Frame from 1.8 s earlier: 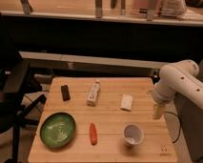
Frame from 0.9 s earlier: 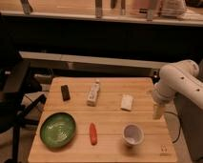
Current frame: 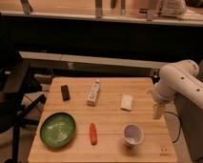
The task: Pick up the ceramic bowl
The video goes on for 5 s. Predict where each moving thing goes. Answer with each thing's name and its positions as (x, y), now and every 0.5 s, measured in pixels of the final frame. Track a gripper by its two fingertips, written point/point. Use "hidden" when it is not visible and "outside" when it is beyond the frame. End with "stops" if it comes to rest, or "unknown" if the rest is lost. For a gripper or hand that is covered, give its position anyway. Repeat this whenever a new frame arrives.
robot's right gripper: (155, 118)/(149, 95) (152, 118)/(145, 95) (143, 118)/(134, 95) (134, 118)/(123, 97) (129, 119)/(115, 98) (126, 118)/(109, 100) (123, 117)/(106, 101) (120, 116)/(101, 102) (116, 115)/(96, 102) (112, 114)/(91, 103) (107, 114)/(86, 105)

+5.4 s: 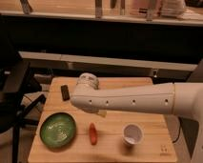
robot's right gripper: (104, 116)/(82, 108) (99, 118)/(77, 113) (96, 120)/(73, 117) (98, 120)/(75, 118) (95, 121)/(72, 121) (92, 124)/(70, 124) (90, 125)/(68, 127) (89, 125)/(67, 128) (88, 125)/(67, 128) (88, 125)/(67, 129) (88, 126)/(66, 130)

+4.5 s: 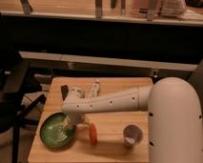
green ceramic bowl: (58, 130) (58, 130) (58, 130) (58, 130) (58, 130) (61, 130) (62, 130) (64, 130) (65, 129) (67, 127) (68, 126)
robot's right gripper: (88, 125)/(67, 129) (88, 126)/(66, 130) (88, 126)/(67, 131) (88, 126)/(67, 131) (88, 127)/(68, 132) (82, 129)/(75, 131) (79, 129)/(78, 130) (80, 129)/(78, 129) (82, 125)/(80, 126) (83, 122)/(82, 122) (84, 121)/(82, 121)

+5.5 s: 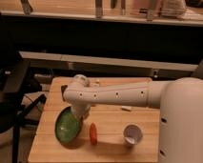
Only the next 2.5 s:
green ceramic bowl: (69, 125) (70, 124) (71, 124) (72, 122) (73, 121) (74, 120)
robot's right gripper: (84, 119)/(83, 120) (85, 118)/(83, 119) (86, 118)/(84, 118) (86, 117)/(85, 118) (87, 116)/(85, 117) (88, 115)/(86, 115)

